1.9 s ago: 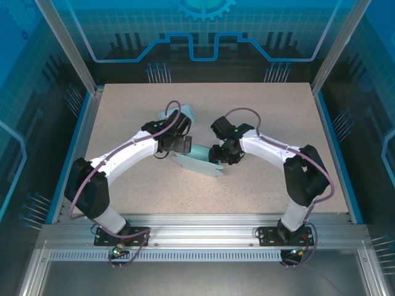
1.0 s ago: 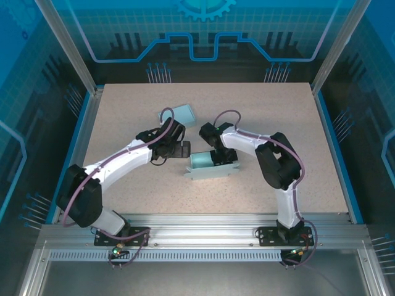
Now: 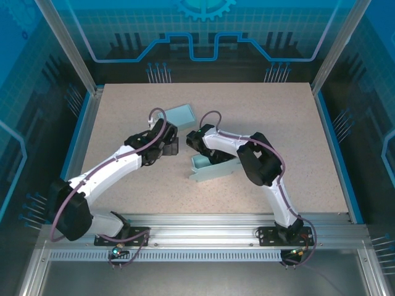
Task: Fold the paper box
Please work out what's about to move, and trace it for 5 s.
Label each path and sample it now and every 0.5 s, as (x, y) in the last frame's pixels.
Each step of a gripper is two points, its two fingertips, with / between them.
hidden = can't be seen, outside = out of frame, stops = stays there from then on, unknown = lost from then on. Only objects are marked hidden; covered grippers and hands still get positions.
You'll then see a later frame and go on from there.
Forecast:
light blue paper box: (213, 166) (212, 166) (212, 166) (212, 165) (212, 165) (212, 162) (218, 152) (217, 152) (217, 152) (221, 153) (227, 156)
robot's left gripper: (148, 143)/(171, 143) (151, 144)/(171, 145) (160, 148)/(177, 150) (166, 151)/(182, 153) (170, 148)/(185, 151) (170, 156)/(185, 158) (187, 173)/(202, 176) (175, 150)/(191, 149) (188, 150)/(202, 149) (196, 162)/(207, 160) (211, 175)/(220, 173)
robot's right gripper: (226, 163)/(235, 157) (218, 149)/(231, 142) (234, 141)/(261, 136) (242, 179)/(267, 178) (232, 181)/(254, 182) (230, 167)/(251, 170) (232, 139)/(253, 143) (258, 148)/(280, 155) (249, 174)/(266, 184) (249, 173)/(265, 184) (252, 164)/(271, 173)

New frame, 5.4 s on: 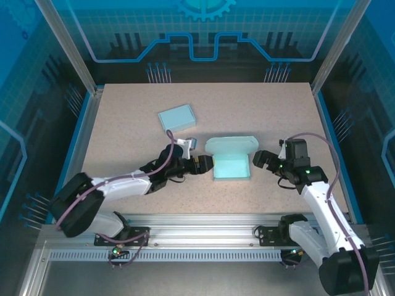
light blue paper box: (231, 158) (231, 158) (231, 158) (231, 158) (231, 158) (232, 153) (232, 149) (228, 145) (214, 147) (212, 151) (212, 148)
robot's left gripper: (202, 161)/(214, 161) (181, 146)/(197, 154) (184, 144)/(199, 154) (201, 142)/(211, 151) (206, 142)/(212, 149) (208, 144)/(212, 148) (210, 143)/(212, 145) (208, 143)/(208, 143) (192, 148)/(192, 149) (190, 144)/(191, 144) (190, 143)/(190, 143)
robot's right gripper: (257, 158)/(276, 166) (262, 150)/(277, 160) (268, 150)/(281, 162) (266, 154)/(277, 161) (252, 150)/(267, 152) (248, 145)/(262, 146) (247, 145)/(257, 145) (247, 143)/(260, 143) (242, 140)/(259, 138) (230, 137)/(242, 134) (228, 137)/(237, 134)

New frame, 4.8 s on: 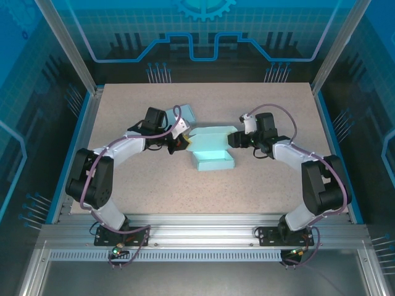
light blue paper box: (212, 148) (212, 147) (211, 145) (210, 143) (209, 141) (210, 144) (211, 147) (210, 152) (208, 157) (208, 159) (209, 162)
robot's left gripper: (190, 143)/(190, 144) (190, 142)/(191, 142) (189, 138)/(189, 138) (193, 135)/(193, 136) (194, 134)/(196, 135) (195, 138)/(197, 138) (198, 142)/(199, 142) (197, 147)/(198, 147) (195, 157)/(196, 157) (189, 161)/(195, 163) (175, 165)/(189, 169)
robot's right gripper: (229, 138)/(239, 136) (227, 135)/(235, 134) (225, 138)/(229, 137) (229, 136)/(230, 136) (228, 135)/(228, 135) (228, 137)/(228, 137) (230, 142)/(230, 142) (229, 149)/(229, 149) (227, 159)/(227, 159) (226, 162)/(226, 162) (222, 166)/(228, 165)

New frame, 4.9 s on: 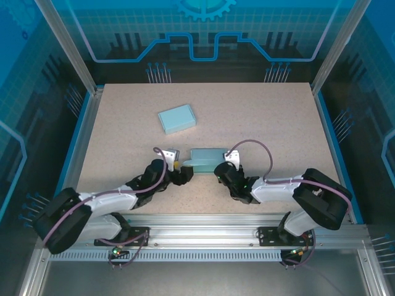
light blue paper box: (209, 161) (209, 165) (209, 167) (209, 167) (209, 167) (209, 168) (210, 170) (210, 171) (209, 170) (209, 169) (207, 166)
robot's left gripper: (178, 164)/(192, 167) (162, 173)/(180, 174) (153, 158)/(172, 158) (161, 135)/(183, 136) (173, 145)/(194, 147) (173, 158)/(193, 159) (172, 167)/(188, 167) (171, 167)/(187, 166) (176, 163)/(189, 162) (183, 165)/(192, 164) (184, 162)/(189, 161)
robot's right gripper: (225, 165)/(227, 164) (216, 175)/(238, 170) (223, 171)/(247, 166) (240, 156)/(263, 162) (222, 161)/(245, 164) (221, 169)/(243, 173) (223, 173)/(239, 176) (221, 173)/(236, 176) (218, 169)/(240, 172) (221, 171)/(241, 176) (217, 169)/(234, 177)

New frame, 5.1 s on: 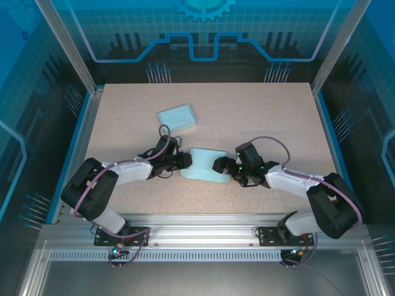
light blue paper box: (207, 165) (207, 162) (205, 160) (204, 158) (206, 155) (221, 151) (230, 154) (230, 154) (231, 153) (227, 153) (216, 162)
robot's left gripper: (185, 161)/(190, 160) (187, 159)/(189, 158) (186, 158)/(188, 157) (184, 158)/(187, 158) (179, 155)/(187, 154) (192, 154)/(204, 175) (205, 148)/(214, 170) (214, 147)/(221, 167) (216, 148)/(220, 160) (213, 151)/(215, 158) (200, 164)/(201, 173)
robot's right gripper: (215, 167)/(232, 175) (215, 163)/(229, 171) (215, 161)/(224, 168) (210, 156)/(215, 160) (213, 153)/(217, 158) (229, 149)/(232, 155) (237, 151)/(241, 158) (237, 152)/(240, 159) (237, 151)/(240, 158) (235, 148)/(242, 159) (242, 138)/(255, 150)

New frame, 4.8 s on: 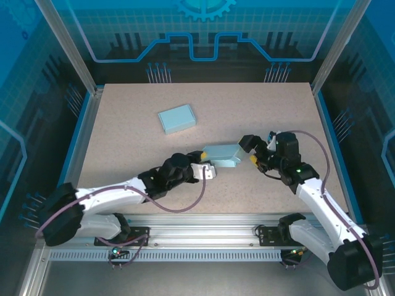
light blue paper box: (220, 156) (210, 171) (211, 165) (212, 165) (211, 165) (209, 165) stops
robot's left gripper: (205, 156)/(207, 165) (195, 170)/(196, 179) (196, 164)/(198, 173) (197, 160)/(198, 174) (193, 144)/(198, 166) (173, 145)/(187, 157) (175, 152)/(187, 160) (178, 155)/(187, 162) stops
robot's right gripper: (240, 142)/(250, 156) (244, 145)/(261, 155) (235, 152)/(257, 155) (235, 152)/(253, 152) (237, 152)/(250, 151) (232, 150)/(241, 148) (229, 152)/(238, 150) (227, 152)/(236, 150) (227, 151)/(235, 149) (227, 151)/(236, 148) (225, 153)/(233, 150)

